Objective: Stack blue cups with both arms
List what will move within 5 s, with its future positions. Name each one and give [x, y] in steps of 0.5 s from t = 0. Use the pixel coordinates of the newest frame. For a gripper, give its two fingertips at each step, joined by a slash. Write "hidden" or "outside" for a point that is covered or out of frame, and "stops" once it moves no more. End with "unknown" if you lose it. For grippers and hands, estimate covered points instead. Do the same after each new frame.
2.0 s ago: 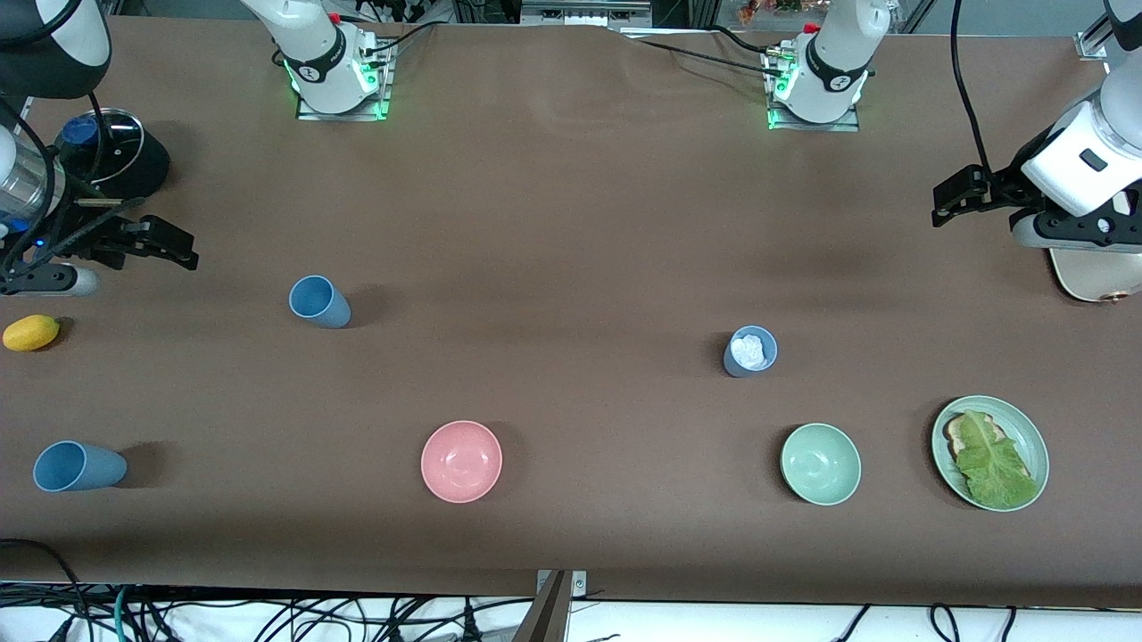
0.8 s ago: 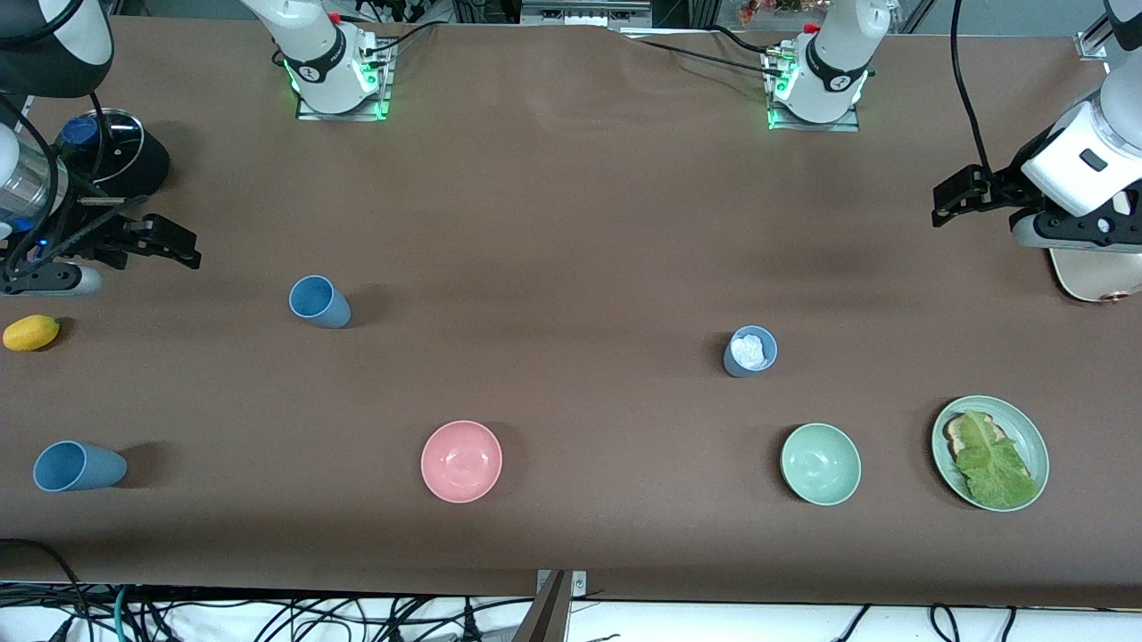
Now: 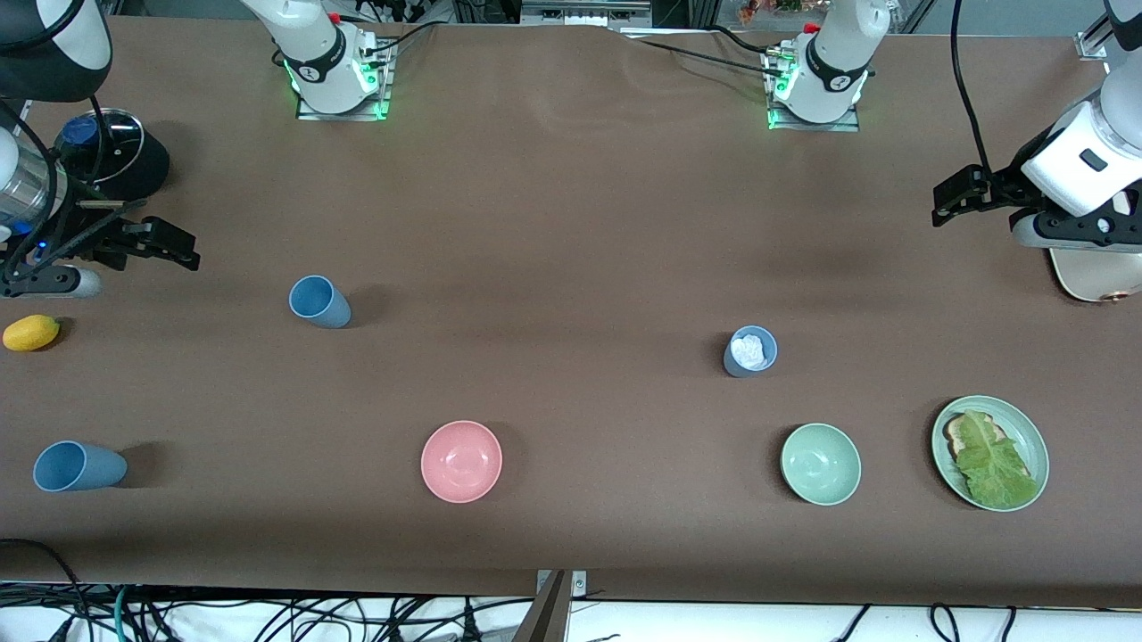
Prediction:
blue cup with white contents: [749, 351] [749, 351] [749, 351] [749, 351] [749, 351] [749, 351] [749, 351] [749, 351] [747, 350] [714, 332] [682, 313]
robot's left gripper: [937, 218]/[1008, 223] [937, 218]/[1008, 223] [937, 218]/[1008, 223] [925, 217]/[994, 222] [845, 254]/[906, 264] [788, 329]/[843, 336] [756, 333]/[808, 340] [750, 342]/[799, 350] [757, 346]/[781, 350] [770, 351]/[771, 351] [747, 328]/[748, 328]

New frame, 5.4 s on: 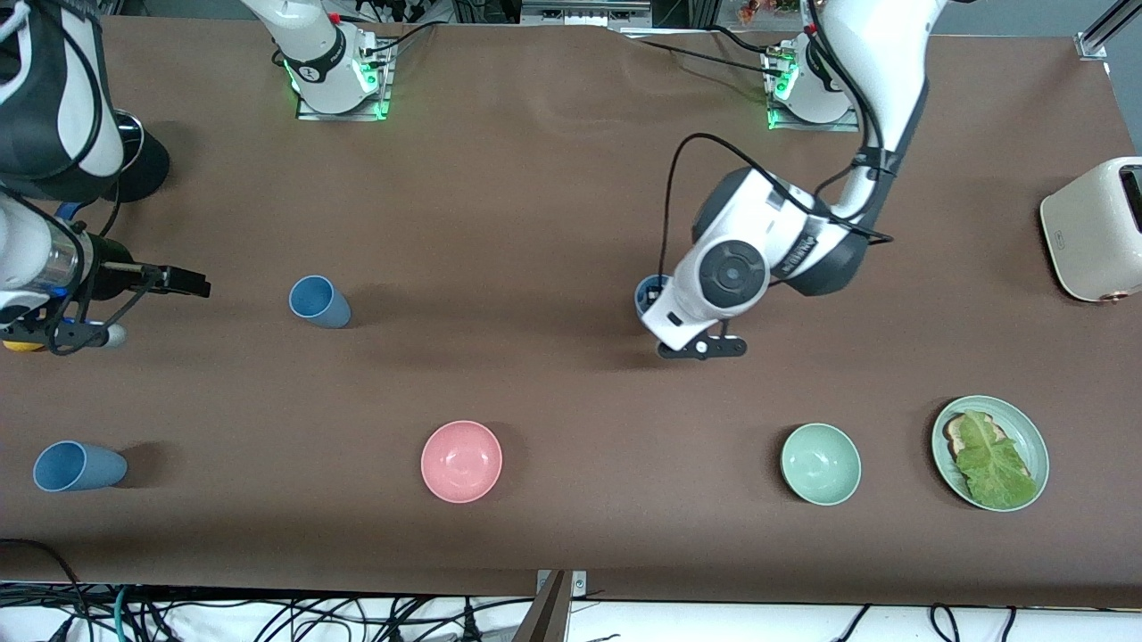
blue cup with white contents: [657, 300] [640, 289] [623, 278] [608, 269] hidden hidden [614, 266] stops
empty blue cup: [319, 301] [319, 301] [319, 301] [319, 301] [319, 302] [318, 304] [332, 304] [414, 299] [518, 287] [590, 277] [609, 273]
robot's left gripper: [681, 298]/[682, 298] [642, 271]/[642, 271] [633, 265]/[634, 265] [622, 259]/[631, 258] [635, 251]/[685, 247] [766, 256]/[831, 252] [884, 217]/[953, 231] [929, 201]/[997, 214] stops
robot's right gripper: [147, 286]/[206, 290] [189, 287]/[241, 292] [216, 276]/[264, 281] [248, 288]/[295, 293] [260, 295]/[306, 300] [287, 298]/[306, 300] [296, 305]/[298, 305] [373, 301]/[375, 301] [490, 280]/[492, 280] [565, 270]/[568, 270] [587, 264]/[590, 265]

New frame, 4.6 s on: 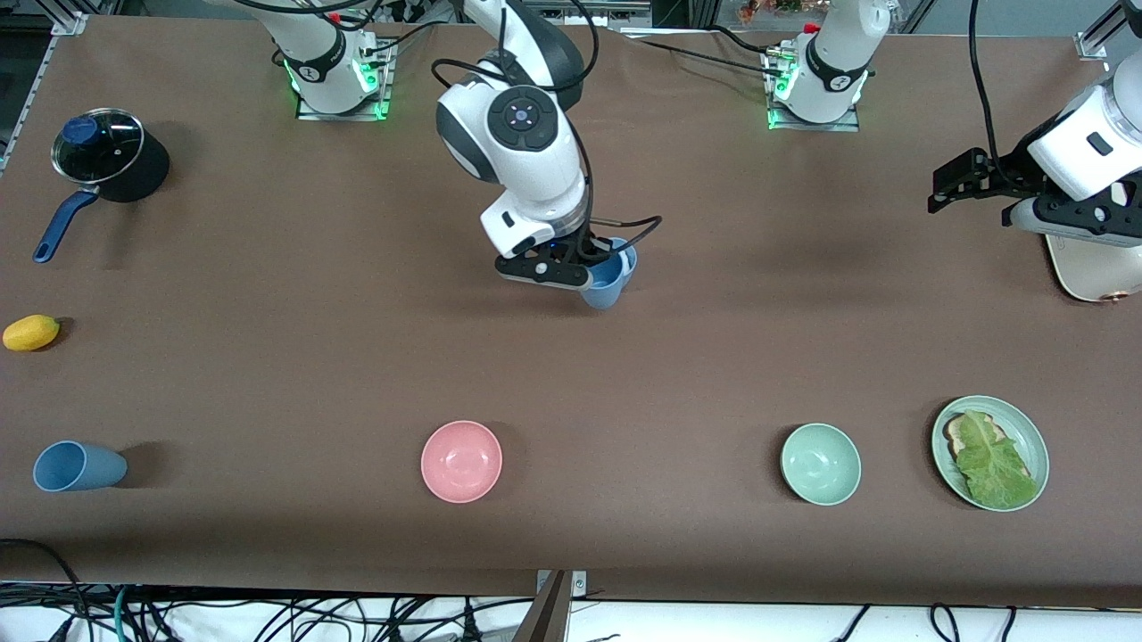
empty blue cup: [607, 275] [610, 273] [614, 271] [615, 267] [615, 262] stops
robot's left gripper: [933, 205]/[1001, 218] [934, 206]/[1002, 218] [938, 206]/[1006, 218] [942, 208]/[1010, 220] [941, 221]/[1008, 232] [941, 225]/[1009, 235] [953, 227]/[1021, 236] stops
robot's right gripper: [576, 267]/[578, 267] [588, 263]/[591, 264] [589, 261]/[591, 262] [590, 256]/[592, 257] [591, 250]/[594, 250] [591, 244]/[594, 244] [592, 239]/[594, 240] [593, 236]/[595, 237] [593, 236]/[595, 236] [583, 234]/[604, 239] [563, 234]/[614, 247]

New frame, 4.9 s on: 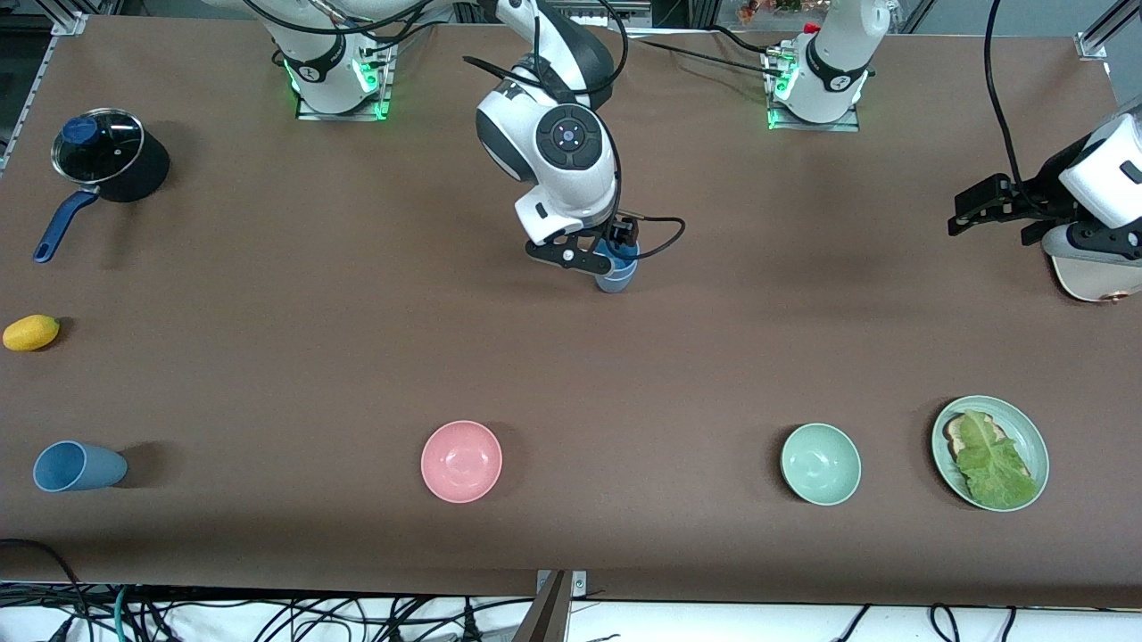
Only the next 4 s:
robot's right gripper: [569, 230]/[616, 242] [497, 255]/[552, 264] [349, 301]/[410, 312] [320, 301]/[381, 312] [186, 316]/[248, 331] [123, 260]/[190, 276] [137, 278]/[201, 291] [87, 254]/[154, 267] [98, 226]/[163, 233]

